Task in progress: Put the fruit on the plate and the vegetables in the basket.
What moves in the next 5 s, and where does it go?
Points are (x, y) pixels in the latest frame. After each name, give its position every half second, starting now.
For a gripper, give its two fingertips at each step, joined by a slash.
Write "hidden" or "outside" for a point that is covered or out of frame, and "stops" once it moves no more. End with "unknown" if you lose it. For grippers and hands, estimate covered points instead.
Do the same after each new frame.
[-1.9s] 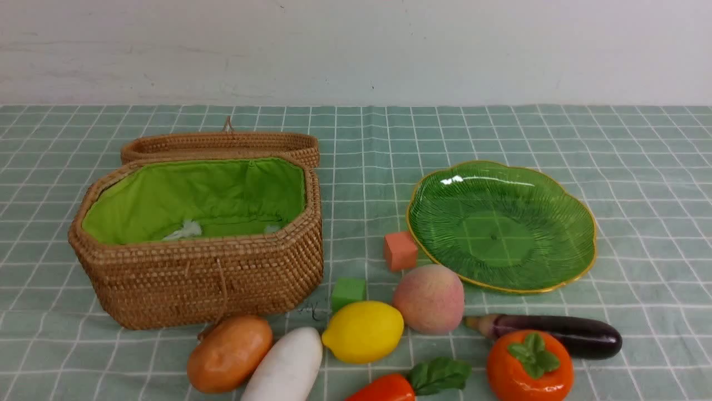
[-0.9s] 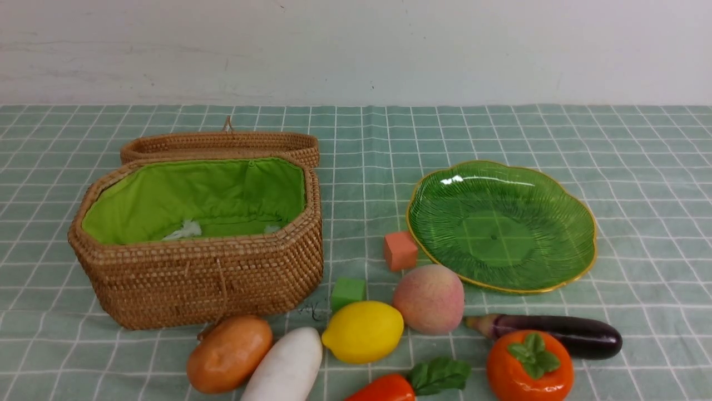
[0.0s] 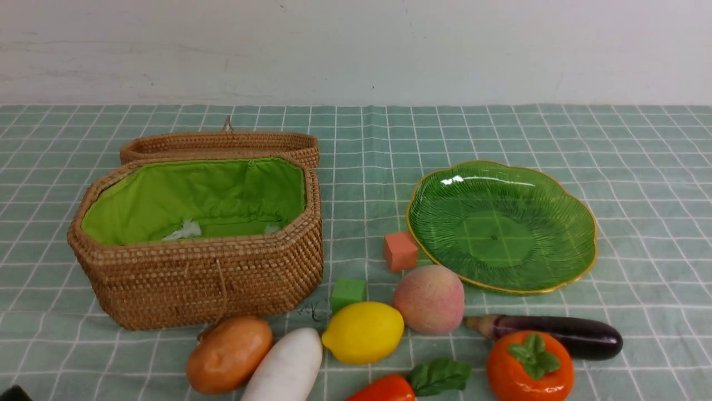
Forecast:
brown potato: (229, 353) (229, 353) (229, 353) (229, 353) (222, 356) (214, 358) (207, 361) (187, 343) (159, 194) (159, 207) (194, 246)
robot's left gripper: outside outside outside (73, 305)/(103, 300) (172, 316)/(233, 339) (200, 332)/(251, 352) (189, 339)/(239, 359) (170, 318)/(223, 339) (128, 169)/(188, 186) (135, 192)/(189, 193) (105, 184)/(172, 183)

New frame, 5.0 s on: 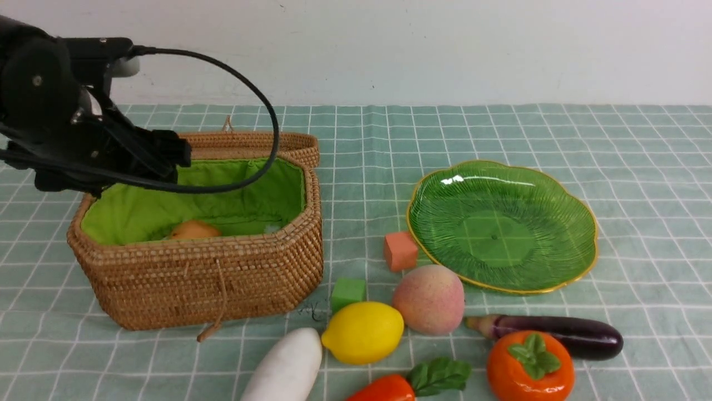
white radish: (281, 374) (281, 374) (281, 374) (270, 373) (261, 350) (159, 168) (207, 177) (231, 217) (234, 231) stops
robot's left gripper: (105, 184)/(172, 183) (239, 318)/(300, 333) (259, 369)/(314, 388) (251, 364)/(296, 383) (246, 323)/(292, 348) (153, 133)/(192, 173) (212, 150)/(228, 190) (215, 156)/(241, 204) (266, 206)/(293, 246) (357, 352)/(385, 398) outside

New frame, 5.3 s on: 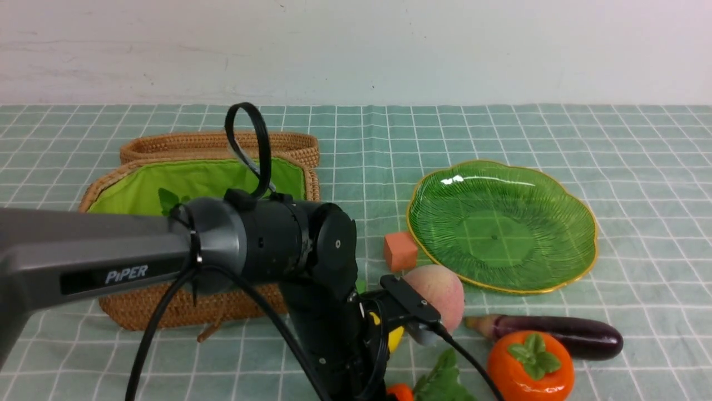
orange carrot with leaves: (398, 395) (395, 399) (379, 311) (209, 139) (207, 184) (207, 211) stops
robot's left gripper: outside outside (348, 316)/(358, 343) (181, 140)/(193, 166) (189, 187)/(198, 209) (191, 184)/(218, 229) (117, 101)/(149, 145) outside outside (44, 355)/(44, 355) outside

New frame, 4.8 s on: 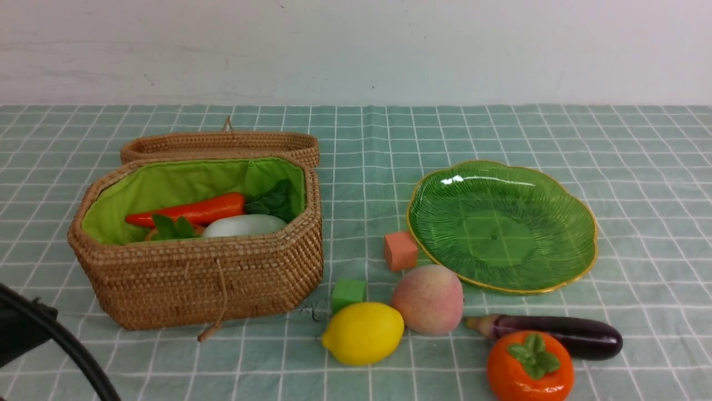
orange persimmon: (531, 368) (531, 368) (531, 368) (531, 368) (531, 368) (531, 368) (531, 368) (531, 368) (531, 368) (525, 366) (514, 358)
robot's left gripper: (39, 321)/(39, 321) outside outside stops
robot's right gripper: outside outside outside outside outside outside outside outside (592, 331)/(625, 351) (537, 350)/(577, 374) (505, 356)/(543, 375)

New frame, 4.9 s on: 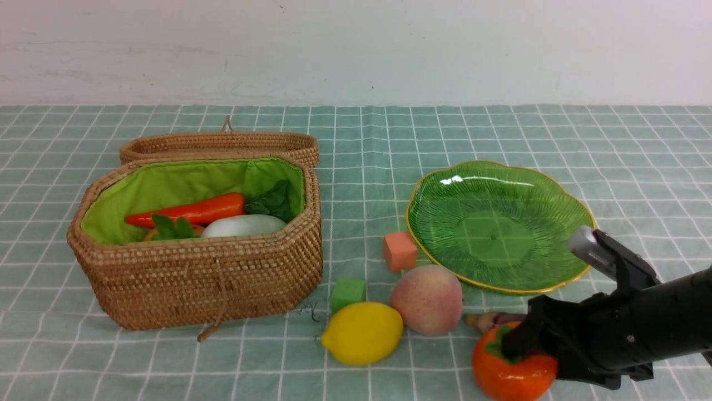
orange persimmon: (515, 362) (507, 343) (522, 192) (487, 217) (494, 213) (494, 214) (500, 216) stops
purple eggplant: (547, 335) (547, 335) (547, 335) (547, 335) (547, 335) (547, 335) (547, 335) (547, 335) (541, 338) (554, 344) (554, 274)
robot's right gripper: (505, 355)/(543, 374) (497, 331)/(534, 345) (513, 180)/(550, 190) (482, 204)/(514, 220) (486, 194)/(528, 214) (548, 189)/(591, 192) (578, 275)/(583, 248) (587, 340)/(593, 291) (576, 386)/(581, 344) (595, 384)/(595, 352) (628, 325)/(630, 285)

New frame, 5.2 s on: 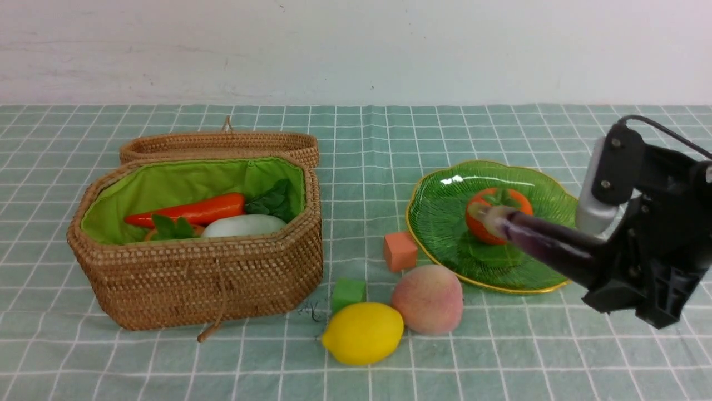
purple eggplant: (554, 246) (451, 232) (348, 217) (245, 203) stops
pink peach: (428, 300) (428, 300) (428, 300) (428, 300) (428, 300) (428, 300) (428, 297) (428, 294) (427, 291) (481, 262) (535, 234)
robot's right gripper: (590, 300)/(597, 264) (415, 200)/(425, 171) (251, 172)/(267, 145) (228, 197)/(261, 161) (372, 179)/(402, 153) (435, 244)/(480, 236) (410, 289)/(458, 291) (404, 300)/(447, 300) (408, 279)/(451, 279) (524, 200)/(567, 205) (538, 214)/(577, 211)

